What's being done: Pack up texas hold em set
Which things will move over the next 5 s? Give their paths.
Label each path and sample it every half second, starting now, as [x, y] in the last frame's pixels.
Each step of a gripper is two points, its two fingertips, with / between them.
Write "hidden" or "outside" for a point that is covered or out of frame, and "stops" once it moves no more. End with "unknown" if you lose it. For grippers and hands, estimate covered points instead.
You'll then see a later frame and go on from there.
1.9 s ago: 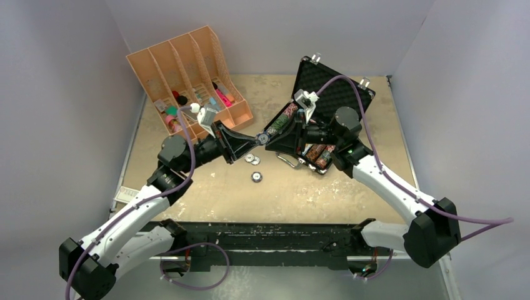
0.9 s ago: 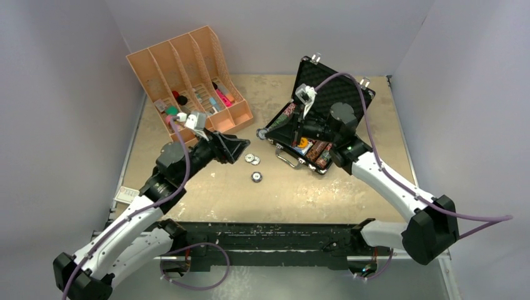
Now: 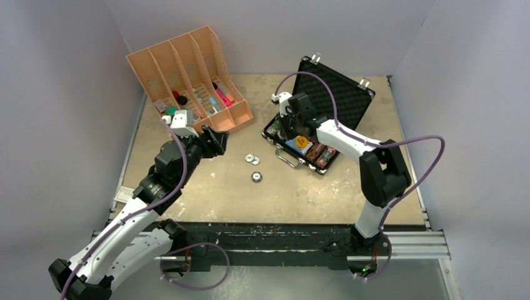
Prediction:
dark poker chip: [257, 177] [257, 177] [257, 177] [257, 177] [257, 177] [257, 177] [257, 177] [257, 176] [256, 172] [257, 161] [253, 155]
robot's left gripper: [210, 132]/[227, 132] [211, 133]/[227, 132] [211, 133]/[228, 133] [211, 133]/[228, 133] [207, 134]/[224, 132] [194, 134]/[212, 129] [190, 135]/[208, 129] [190, 134]/[208, 128] [201, 139]/[218, 134] [233, 159]/[246, 156] [251, 157]/[255, 156]
robot's right gripper: [282, 133]/[282, 133] [281, 134]/[281, 134] [283, 134]/[285, 133] [283, 135]/[286, 132] [279, 135]/[286, 132] [244, 170]/[260, 162] [250, 177]/[263, 171] [252, 176]/[260, 172] [252, 171]/[260, 169] [254, 156]/[262, 156] [246, 152]/[253, 154]

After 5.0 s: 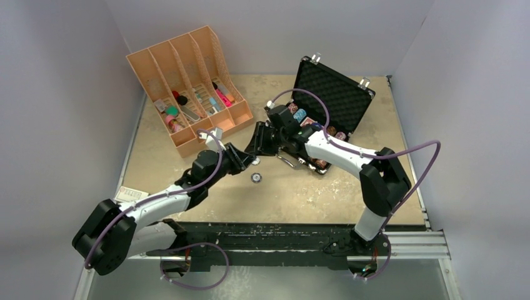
dark poker chip: [253, 155] [252, 151] [263, 149] [263, 148] hidden hidden hidden hidden hidden hidden hidden
robot's left gripper: [251, 157]/[254, 156] [253, 154]/[254, 153] [264, 152]/[265, 152] [257, 147]/[264, 150] [227, 141]/[240, 140] [225, 142]/[239, 142] [225, 142]/[239, 142] [220, 142]/[235, 141] [186, 142]/[203, 133] [180, 144]/[197, 133] [179, 143]/[196, 133]
robot's right gripper: [246, 152]/[253, 153] [261, 138]/[272, 137] [263, 147]/[264, 142] [265, 144]/[265, 144] [278, 127]/[278, 127] [282, 133]/[282, 133] [281, 135]/[283, 133] [276, 132]/[283, 128] [248, 173]/[261, 162] [249, 179]/[260, 171] [252, 178]/[259, 173]

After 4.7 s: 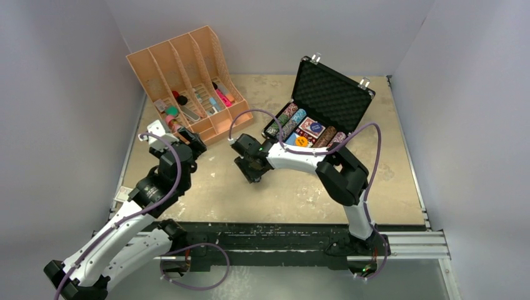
dark poker chip: [256, 177] [256, 177] [259, 161] [258, 147] [249, 145] [248, 144] [250, 141] [255, 142] [257, 150] [256, 149] hidden
robot's left gripper: [179, 143]/[196, 133] [181, 144]/[198, 134] [201, 155]/[218, 147] [235, 153]/[248, 151] [244, 145]/[251, 144] [246, 143]/[247, 143] [248, 138]/[249, 138] [253, 144]/[254, 145] [257, 151]/[257, 152] [247, 141]/[256, 149] [213, 131]/[229, 132]
robot's right gripper: [251, 179]/[259, 173] [252, 178]/[259, 173] [253, 157]/[261, 154] [252, 141]/[260, 142] [245, 140]/[252, 142] [244, 140]/[250, 142] [256, 128]/[268, 122] [260, 144]/[265, 128] [259, 149]/[260, 141] [259, 144]/[259, 144] [271, 133]/[271, 133]

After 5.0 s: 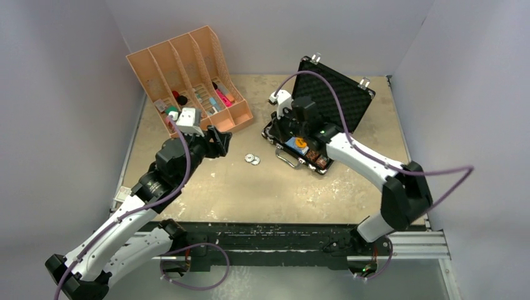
robot's left gripper: [214, 131]/[230, 132] [211, 131]/[227, 132] [211, 131]/[228, 132] [211, 131]/[228, 132] [211, 131]/[228, 132] [209, 131]/[225, 131] [196, 131]/[214, 127] stops
robot's right gripper: [270, 131]/[270, 131] [279, 136]/[279, 136] [278, 135]/[278, 135] [279, 134]/[279, 134] [280, 137]/[284, 135] [276, 132]/[284, 128] [243, 148]/[257, 138] [245, 159]/[259, 149] [245, 159]/[252, 153] stops

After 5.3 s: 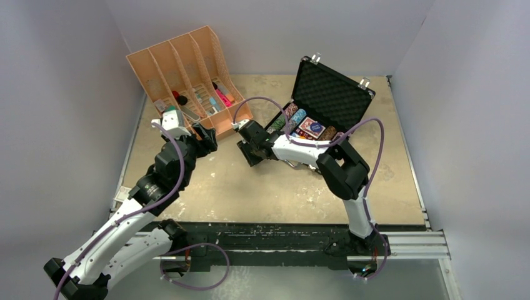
white poker chip: hidden hidden [255, 161] [255, 161] hidden hidden hidden hidden hidden [253, 138] [256, 142]
robot's left gripper: [195, 133]/[213, 129] [196, 133]/[213, 129] [196, 133]/[213, 129] [195, 133]/[213, 129] [196, 134]/[214, 130] [201, 138]/[218, 134] [222, 148]/[237, 145] [239, 145]/[251, 143] [248, 140]/[251, 139] [251, 139]/[252, 139] [256, 141]/[257, 142]
robot's right gripper: [250, 161]/[256, 157] [250, 161]/[259, 155] [249, 162]/[259, 156] [248, 162]/[259, 155] [250, 161]/[257, 157] [251, 160]/[257, 156] [250, 137]/[258, 136] [248, 137]/[255, 138] [247, 136]/[253, 137] [258, 124]/[272, 121] [258, 143]/[262, 128]

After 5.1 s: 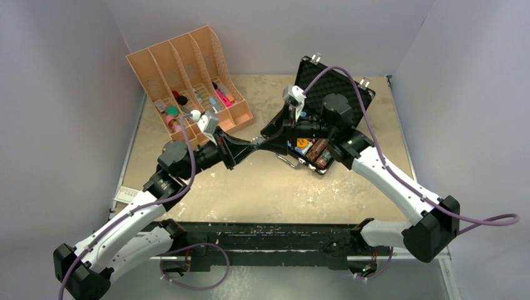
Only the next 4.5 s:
robot's left gripper: [256, 144]/[257, 145] [256, 149]/[257, 150] [233, 136]/[246, 141] [218, 131]/[233, 133] stops
robot's right gripper: [259, 144]/[260, 132] [258, 145]/[258, 145] [259, 128]/[260, 128] [269, 131]/[269, 131] [269, 129]/[269, 129] [269, 130]/[269, 130] [271, 126]/[271, 126] [269, 127]/[269, 127] [271, 132]/[277, 127] [270, 124]/[270, 124]

